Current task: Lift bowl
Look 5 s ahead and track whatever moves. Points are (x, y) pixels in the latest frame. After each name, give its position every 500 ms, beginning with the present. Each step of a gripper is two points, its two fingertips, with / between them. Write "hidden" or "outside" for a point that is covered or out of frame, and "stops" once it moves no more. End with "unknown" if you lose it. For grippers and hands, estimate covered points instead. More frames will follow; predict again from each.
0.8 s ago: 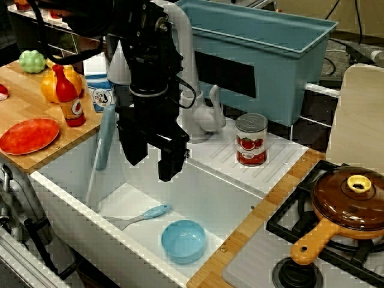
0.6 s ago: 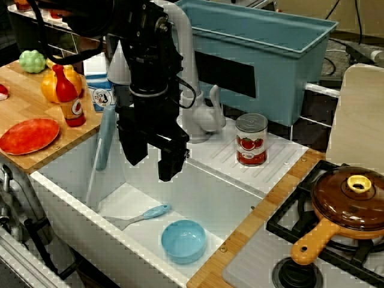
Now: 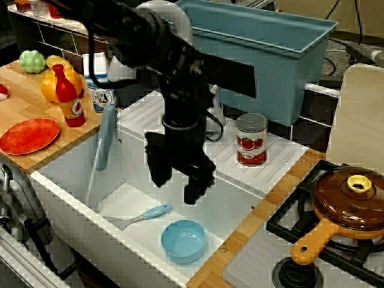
light blue bowl: (184, 241) (184, 241) (184, 241) (184, 241) (184, 241) (184, 241) (184, 241) (184, 241) (185, 240) (179, 231) (165, 215)
black robot gripper: (162, 184)/(191, 202) (176, 203)/(204, 220) (173, 214)/(200, 231) (171, 225)/(196, 242) (172, 233)/(196, 250) (178, 237)/(202, 253) (185, 240)/(208, 257) (190, 244)/(211, 260) (193, 248)/(205, 258) (189, 241)/(197, 249) (177, 224)/(186, 232)

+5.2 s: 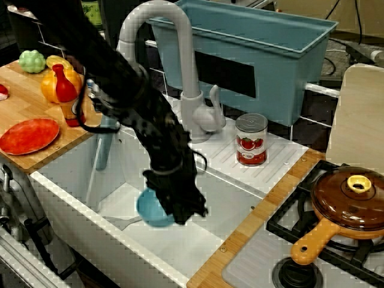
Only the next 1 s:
light blue bowl: (158, 206) (149, 175) (140, 149)
black robot gripper: (170, 215)/(181, 223) (164, 182)/(175, 189) (156, 155)/(167, 162)

